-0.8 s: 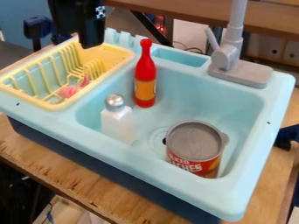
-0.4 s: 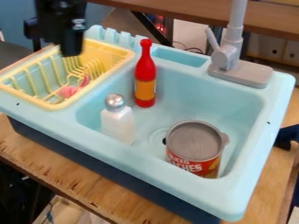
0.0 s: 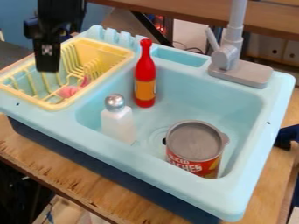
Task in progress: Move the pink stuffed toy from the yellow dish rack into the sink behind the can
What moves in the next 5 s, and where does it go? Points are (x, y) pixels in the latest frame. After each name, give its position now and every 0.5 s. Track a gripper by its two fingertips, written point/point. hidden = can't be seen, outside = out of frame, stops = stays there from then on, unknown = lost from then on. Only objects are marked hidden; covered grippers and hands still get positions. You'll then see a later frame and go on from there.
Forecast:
pink stuffed toy: (77, 92) (77, 92) (77, 92) (83, 77) (92, 53) (108, 32) (142, 41) (173, 68) (194, 92) (198, 108) (201, 109)
black robot gripper: (48, 71)/(55, 51) (54, 84)/(60, 68) (60, 96)/(66, 84) (68, 85)/(72, 76) (77, 58)/(80, 51) (90, 35)/(92, 29) (122, 42)/(124, 37) (153, 68)/(155, 63) (174, 92)/(176, 86) (180, 109)/(183, 102) (183, 111)/(185, 104)

